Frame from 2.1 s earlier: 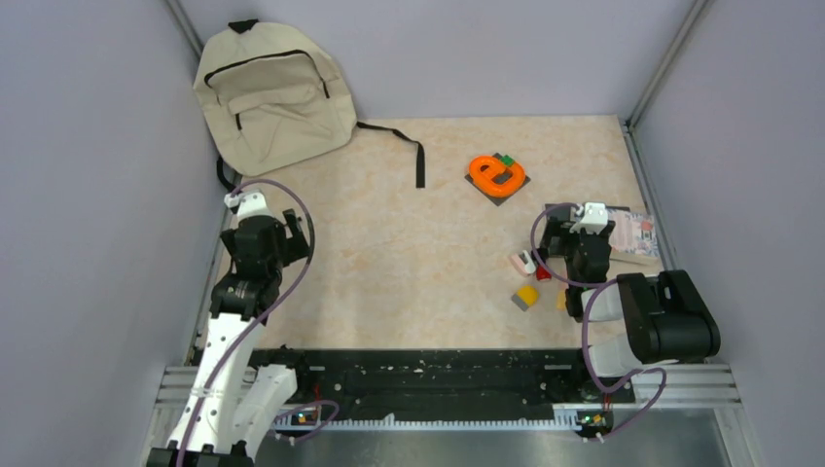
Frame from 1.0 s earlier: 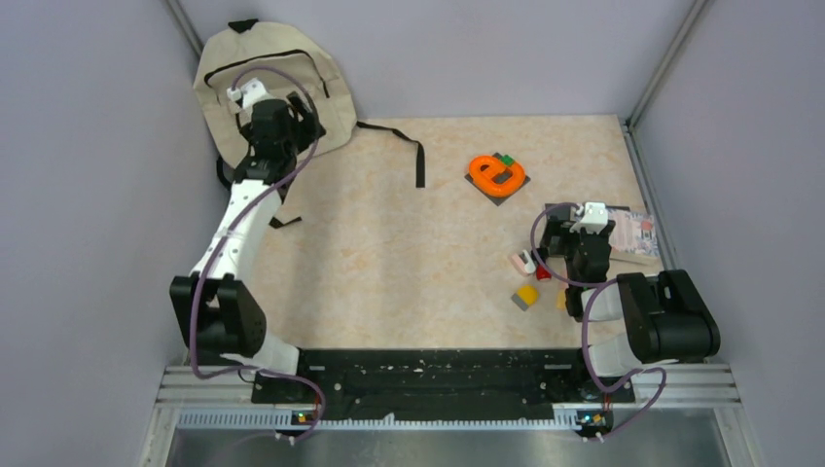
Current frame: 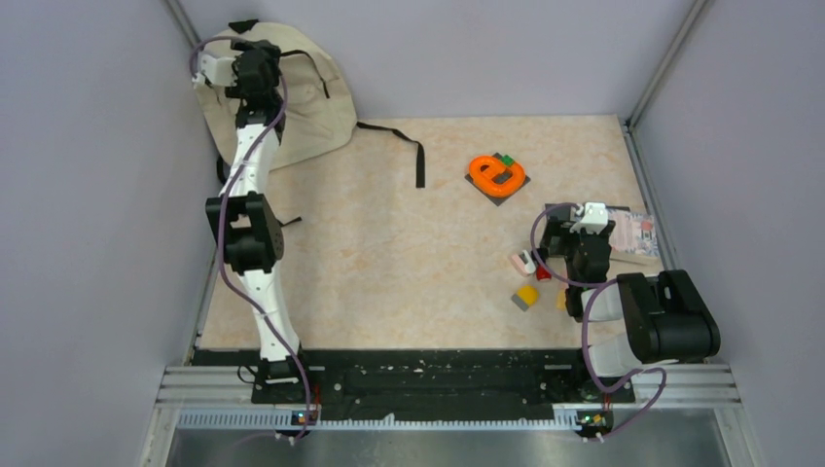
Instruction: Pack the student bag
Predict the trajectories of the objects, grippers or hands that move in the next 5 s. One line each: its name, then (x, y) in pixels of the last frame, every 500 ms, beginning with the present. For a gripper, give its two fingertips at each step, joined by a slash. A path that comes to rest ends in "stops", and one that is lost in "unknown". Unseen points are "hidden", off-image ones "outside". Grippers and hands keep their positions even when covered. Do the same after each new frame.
cream backpack: (275, 99) (275, 100) (277, 102) (278, 106) (282, 114) (334, 127) (386, 189) (389, 202) (389, 206) (395, 210) (408, 214)
robot's left gripper: (257, 74)/(262, 44) (257, 83)/(260, 53) (252, 59)/(254, 50) (260, 73)/(260, 73) (267, 67)/(267, 67) (322, 78)/(322, 78) (370, 137)/(370, 137) (382, 158)/(382, 158) (384, 161)/(384, 161) (377, 168)/(379, 167) (339, 201)/(370, 220)
robot's right gripper: (550, 220)/(588, 223) (550, 218)/(588, 221) (550, 218)/(588, 221) (550, 218)/(588, 221) (557, 214)/(596, 219) (554, 187)/(591, 194) (509, 206)/(537, 189) (451, 249)/(471, 226) (444, 251)/(463, 234) (448, 239)/(448, 239) (452, 220)/(453, 220)

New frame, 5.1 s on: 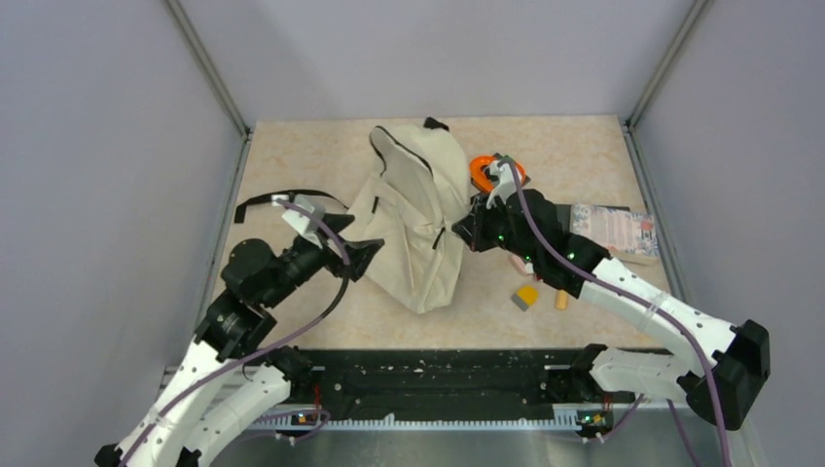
cream backpack: (411, 215) (426, 241) (427, 242) (425, 243) (414, 258) (405, 267) (396, 274) (393, 278) (389, 280) stops
robot's left gripper: (357, 218)/(384, 240) (399, 246)/(420, 259) (420, 245)/(436, 253) (435, 242)/(437, 243) (439, 240)/(439, 240) (440, 243)/(440, 243) (438, 249)/(438, 249) (436, 262)/(436, 262) (428, 266)/(428, 266) stops
robot's right gripper: (453, 225)/(454, 225) (453, 231)/(453, 231) (452, 232)/(453, 232) (452, 234)/(453, 234) (452, 257)/(453, 257) (435, 287)/(436, 287) (454, 276)/(472, 271) (447, 265)/(462, 249) (441, 285)/(452, 262) (431, 289)/(440, 266) (424, 279)/(430, 260)

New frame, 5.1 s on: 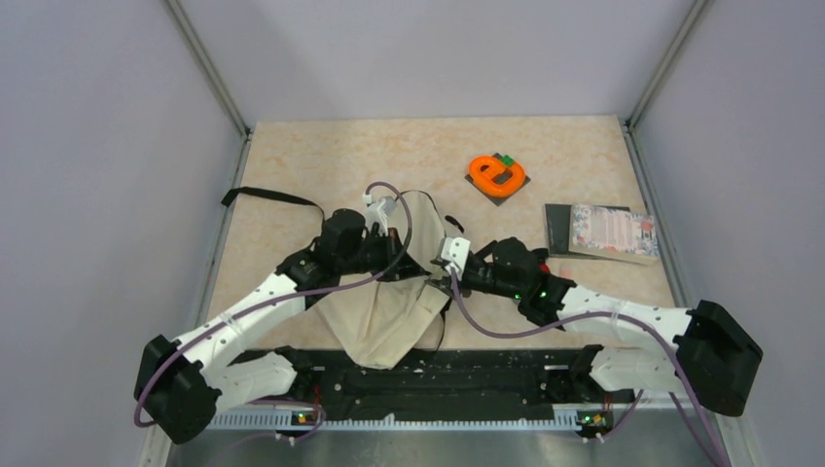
robot's left gripper: (423, 270)/(423, 270) (422, 270)/(422, 270) (415, 266)/(427, 267) (400, 258)/(423, 265) (414, 263)/(435, 268) (428, 266)/(443, 269) (435, 268)/(444, 270) (439, 275)/(447, 277) (444, 275)/(444, 275) (440, 275)/(440, 275) (436, 278)/(436, 278)
robot's right gripper: (424, 279)/(429, 263) (420, 277)/(423, 268) (420, 270)/(420, 270) (433, 255)/(433, 255) (443, 255)/(443, 254) (448, 256)/(448, 256) (449, 257)/(449, 256) (450, 259)/(451, 258) (455, 257)/(455, 257) (462, 248)/(462, 248) (463, 235)/(464, 235)

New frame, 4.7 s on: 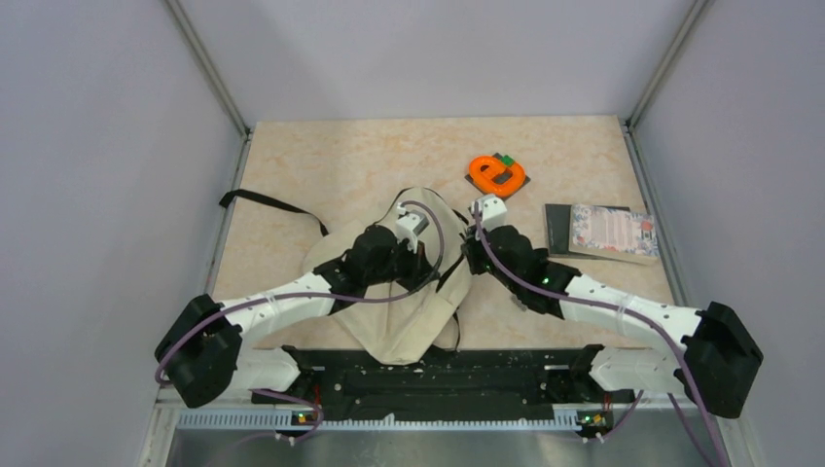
cream backpack: (393, 280) (394, 281) (392, 284) (389, 287) (387, 289) (387, 289) (388, 293) (391, 300) (395, 306) stops
robot's left gripper: (439, 275)/(439, 275) (434, 280)/(434, 280) (425, 287)/(425, 287) (431, 257)/(451, 270) (445, 257)/(465, 269) (454, 260)/(454, 260) (455, 269)/(455, 269) (457, 288)/(457, 288) (453, 316)/(453, 316) (429, 297)/(450, 315) (386, 263)/(414, 263)
robot's right gripper: (464, 244)/(465, 244) (463, 232)/(464, 231) (456, 228)/(457, 228) (454, 239)/(455, 239) (454, 240)/(454, 240) (453, 240)/(454, 240) (454, 242)/(454, 242) (457, 237)/(458, 237) (460, 238)/(461, 238) (462, 235)/(463, 235) (469, 243)/(469, 243)

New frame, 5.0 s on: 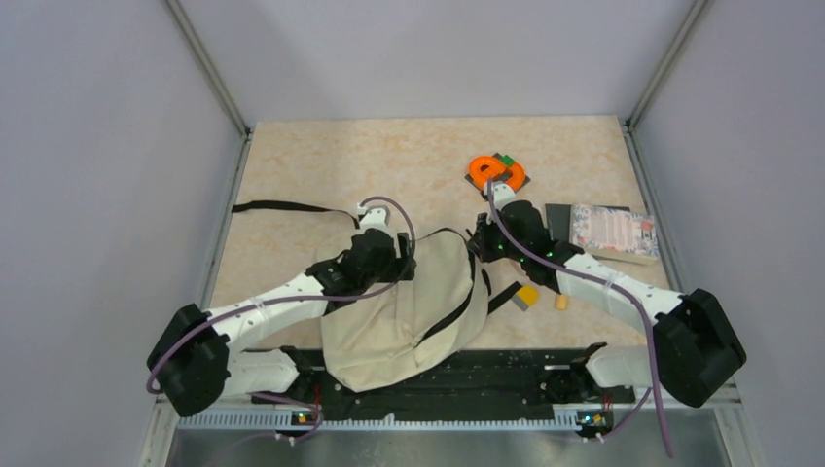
cream backpack: (398, 307) (399, 300) (400, 286) (400, 279) (401, 280) (402, 280) (404, 282) (406, 285) (405, 296) stops
robot's left gripper: (386, 263)/(414, 263) (397, 261)/(408, 260) (426, 243)/(426, 243) (425, 233)/(450, 244) (451, 271)/(474, 278) (460, 279)/(481, 285) (475, 285)/(475, 285) (475, 298)/(475, 298) (462, 328)/(462, 328) (447, 315)/(465, 332) (463, 288)/(473, 293)
robot's right gripper: (469, 243)/(469, 243) (467, 246)/(468, 246) (465, 265)/(466, 265) (470, 262)/(471, 261) (471, 261)/(471, 261) (471, 261)/(471, 261) (474, 262)/(474, 262) (480, 259)/(480, 259) (477, 260)/(478, 260) stops

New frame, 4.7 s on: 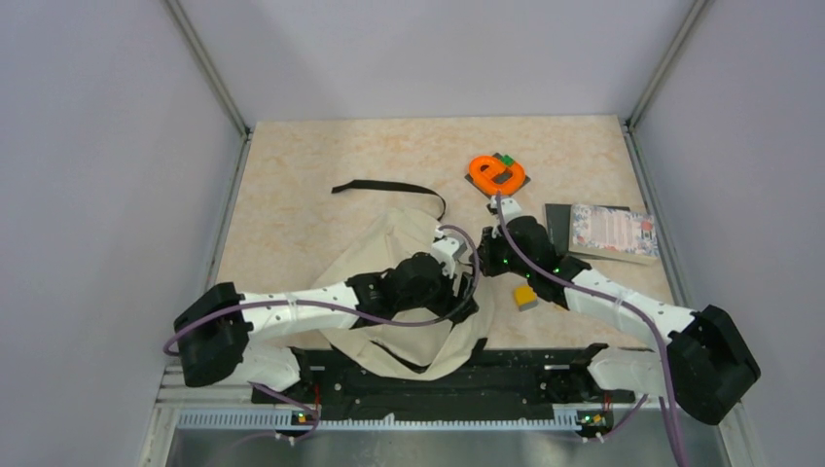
robot's left gripper: (453, 294)/(477, 307) (469, 290)/(469, 290) (466, 297)/(466, 297) (455, 297)/(455, 297) (440, 294)/(440, 294) (430, 284)/(430, 284) (409, 257)/(409, 257) (379, 257)/(396, 257) (383, 267)/(407, 266) (403, 284)/(405, 284) (386, 228)/(386, 228)
robot's right gripper: (471, 257)/(472, 256) (473, 256)/(473, 256) (468, 255)/(469, 255) (458, 251)/(459, 251) (443, 243)/(443, 243) (428, 227)/(428, 227) (444, 211)/(462, 206) (451, 271)/(476, 265) (452, 290)/(470, 286) (468, 287)/(469, 286) (493, 255)/(494, 255)

